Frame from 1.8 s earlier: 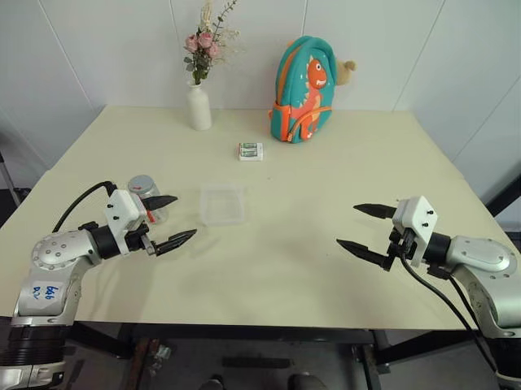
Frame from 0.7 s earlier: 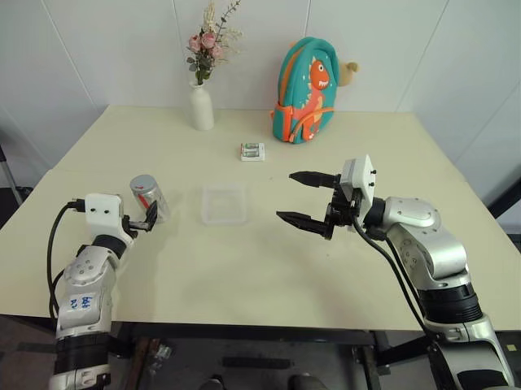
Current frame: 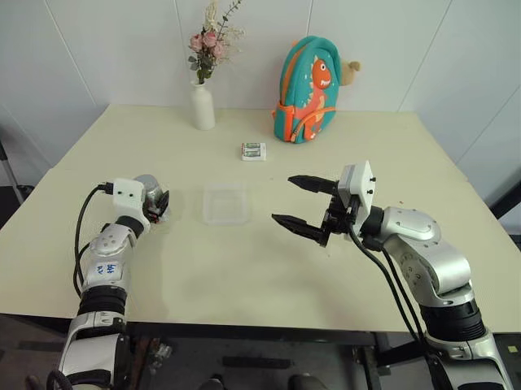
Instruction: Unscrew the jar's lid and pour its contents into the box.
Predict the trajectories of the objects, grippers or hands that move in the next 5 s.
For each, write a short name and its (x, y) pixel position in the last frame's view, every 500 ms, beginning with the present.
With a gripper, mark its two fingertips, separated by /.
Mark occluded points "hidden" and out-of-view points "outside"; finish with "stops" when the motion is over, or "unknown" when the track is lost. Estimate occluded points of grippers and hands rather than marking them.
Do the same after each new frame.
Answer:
silver jar with red stripe: (153, 200) (168, 185) (225, 213) (238, 213) (241, 218) (246, 227) (228, 225) stops
round gray jar lid: (145, 183) (161, 168) (222, 189) (236, 189) (240, 195) (244, 202) (227, 202) (224, 200) stops
left gripper: (141, 186)/(168, 190) (157, 171)/(186, 180) (234, 197)/(246, 214) (247, 201)/(258, 217) (252, 205)/(262, 223) (258, 213)/(267, 235) (243, 213)/(251, 234) (240, 212)/(248, 232) stops
right gripper: (287, 179)/(271, 215) (284, 172)/(266, 207) (233, 164)/(212, 195) (231, 170)/(213, 196) (230, 178)/(216, 202) (227, 188)/(226, 216) (233, 186)/(234, 222) (228, 181)/(226, 218) (220, 176)/(215, 213) (248, 171)/(243, 205) (236, 176)/(231, 212)

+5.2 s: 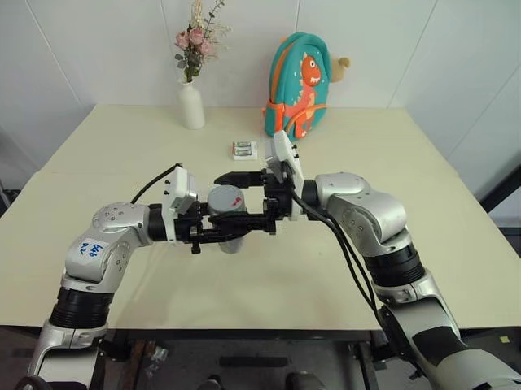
right gripper: (214, 181)/(208, 219) (221, 171)/(216, 210) (223, 175)/(218, 213) (211, 180)/(204, 216) (225, 177)/(220, 214) (252, 174)/(249, 207) (230, 179)/(229, 216) (217, 177)/(212, 213) (219, 179)/(216, 215) (221, 183)/(221, 218) (217, 184)/(215, 211)

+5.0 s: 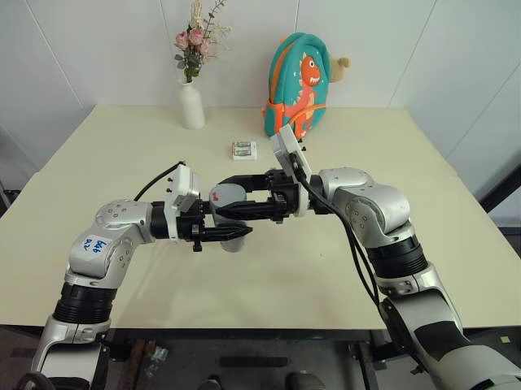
silver jar with red stripe: (230, 220) (227, 226) (218, 215) (212, 205) (151, 149) (167, 156) (177, 152) (195, 142) (165, 148) (117, 182) (133, 191)
round gray jar lid: (228, 196) (248, 147) (325, 206) (318, 223) (324, 223) (323, 222) (323, 222) hidden hidden hidden hidden
left gripper: (244, 209)/(253, 229) (241, 216)/(250, 236) (230, 204)/(243, 222) (223, 193)/(237, 210) (151, 138)/(173, 147) (163, 142)/(183, 157) (185, 138)/(186, 162) (210, 135)/(194, 152) (171, 136)/(169, 156) (100, 174)/(128, 175) (118, 180)/(147, 182)
right gripper: (217, 184)/(215, 211) (240, 136)/(233, 157) (325, 198)/(311, 209) (324, 197)/(305, 212) (269, 157)/(253, 186) (275, 178)/(259, 206) (278, 186)/(261, 211) (276, 181)/(257, 203) (279, 181)/(261, 203) (283, 185)/(267, 214) (284, 188)/(269, 218)

